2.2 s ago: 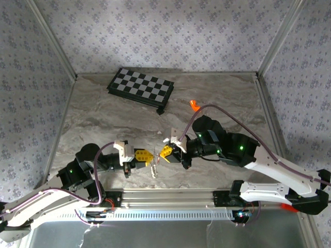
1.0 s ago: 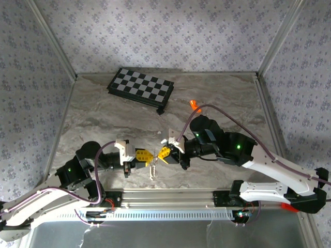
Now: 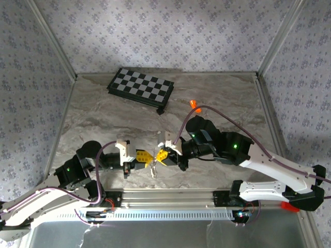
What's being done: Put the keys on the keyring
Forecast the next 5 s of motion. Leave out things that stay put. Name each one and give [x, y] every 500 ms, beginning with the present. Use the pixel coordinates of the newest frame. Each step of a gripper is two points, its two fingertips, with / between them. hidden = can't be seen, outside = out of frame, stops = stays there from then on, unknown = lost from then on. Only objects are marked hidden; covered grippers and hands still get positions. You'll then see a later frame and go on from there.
metal keyring plate with small rings: [154, 164] [155, 164] [155, 165] [155, 162] [156, 164] [155, 164] [155, 164] [155, 164] [156, 163] [159, 162] [162, 162]
key with red tag: [155, 161] [156, 162] [157, 162] [158, 160] [158, 162] [158, 162] [157, 162] [157, 162] [158, 161] [160, 159] [162, 159]
robot's left gripper: [153, 157]/[153, 157] [153, 157]/[153, 157] [153, 157]/[153, 157] [154, 154]/[154, 154] [154, 155]/[154, 155] [154, 156]/[154, 156] [155, 156]/[155, 156] [155, 156]/[155, 156] [152, 147]/[154, 154] [152, 148]/[154, 155] [158, 152]/[159, 157]
robot's right gripper: [157, 159]/[157, 159] [158, 160]/[158, 159] [160, 161]/[160, 161] [163, 163]/[163, 155] [164, 156]/[165, 148] [160, 157]/[160, 150] [158, 159]/[158, 154] [157, 158]/[157, 157] [159, 155]/[159, 155] [163, 155]/[163, 154] [164, 155]/[164, 155]

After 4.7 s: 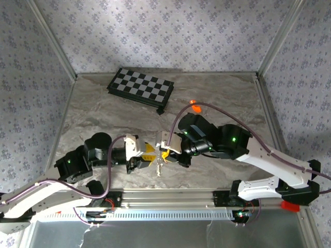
robot's left gripper: [154, 150]/[156, 156] [159, 153]/[159, 156] [160, 156]/[160, 156] [160, 156]/[160, 156] [162, 154]/[162, 154] [163, 151]/[163, 151] [163, 150]/[163, 152] [161, 148]/[162, 154] [163, 152]/[163, 152] [160, 153]/[160, 153] [163, 152]/[163, 152]
robot's right gripper: [163, 156]/[164, 155] [163, 156]/[163, 155] [164, 156]/[164, 156] [163, 160]/[165, 151] [166, 154]/[167, 145] [164, 154]/[165, 148] [165, 152]/[165, 152] [166, 152]/[166, 152] [166, 154]/[166, 154] [165, 159]/[165, 153] [164, 157]/[164, 151]

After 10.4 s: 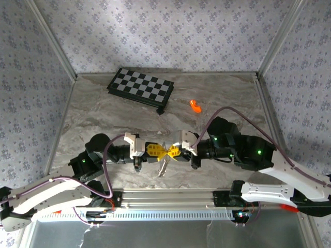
robot's right gripper: [168, 152]/[168, 152] [168, 150]/[168, 150] [168, 153]/[168, 153] [168, 153]/[168, 153] [172, 158]/[173, 145] [172, 158]/[173, 147] [170, 156]/[171, 149] [168, 154]/[168, 151] [168, 154]/[168, 154] stops

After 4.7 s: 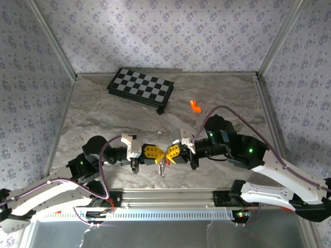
metal keyring plate with small rings: [164, 161] [164, 159] [165, 159] [167, 162] [167, 160] [166, 157] [165, 156] [166, 154] [168, 163] [169, 162] [171, 161]
key with red tag: [167, 161] [166, 160] [166, 159] [169, 158] stops
robot's right gripper: [166, 156]/[166, 156] [169, 159]/[168, 153] [172, 157]/[172, 149] [169, 153]/[169, 150] [169, 150]/[169, 150] [170, 151]/[170, 151] [170, 152]/[170, 152] [170, 157]/[171, 148] [171, 153]/[172, 147] [169, 153]/[169, 152] [168, 155]/[168, 154]

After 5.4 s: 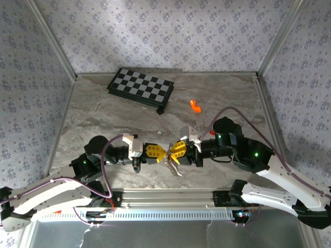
metal keyring plate with small rings: [172, 161] [163, 160] [164, 163] [166, 152] [165, 155] [161, 161] [163, 159] [165, 158] stops
key with red tag: [170, 157] [168, 158] [169, 157] [168, 152] [168, 150] hidden hidden hidden hidden hidden [170, 144]
robot's left gripper: [166, 152]/[166, 152] [166, 152]/[166, 152] [165, 151]/[166, 151] [165, 147]/[165, 147] [163, 146]/[163, 146] [164, 147]/[164, 147] [171, 141]/[171, 141] [174, 144]/[174, 144] [173, 143]/[174, 143] [169, 142]/[172, 144] [164, 143]/[167, 145]
robot's right gripper: [171, 156]/[171, 151] [171, 160]/[171, 153] [168, 164]/[169, 155] [174, 162]/[175, 150] [178, 154]/[185, 139] [182, 150]/[190, 136] [186, 147]/[195, 134] [188, 143]/[199, 131] [186, 141]/[199, 132] [185, 143]/[199, 139] [183, 143]/[193, 141]

